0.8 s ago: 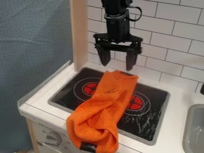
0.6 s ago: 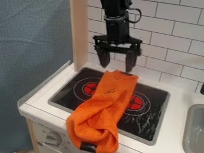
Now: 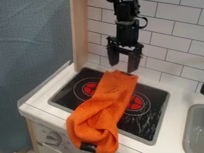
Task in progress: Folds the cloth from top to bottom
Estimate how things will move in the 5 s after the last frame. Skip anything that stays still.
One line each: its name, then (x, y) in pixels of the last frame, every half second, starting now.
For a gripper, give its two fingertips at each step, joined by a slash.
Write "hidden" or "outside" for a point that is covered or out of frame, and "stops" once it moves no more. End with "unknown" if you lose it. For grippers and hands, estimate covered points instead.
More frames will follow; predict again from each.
orange cloth: (102, 112) (102, 112) (102, 112) (102, 112) (102, 112) (102, 112) (104, 111) (105, 109) (105, 107) (102, 111) (99, 118)
black robot gripper: (113, 66)/(130, 73) (107, 73)/(119, 76) (100, 73)/(112, 76) (95, 75)/(109, 79) (96, 76)/(105, 79) (100, 78)/(106, 79) (108, 76)/(111, 77) (114, 67)/(117, 68) (117, 60)/(120, 61) (110, 74)/(113, 75) (99, 94)/(102, 96)

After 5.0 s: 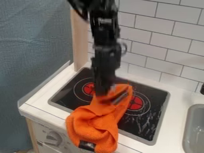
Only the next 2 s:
black robot gripper: (99, 94)/(102, 96) (98, 111)/(101, 113) (95, 110)/(103, 117) (101, 92)/(113, 103) (110, 64)/(124, 76)

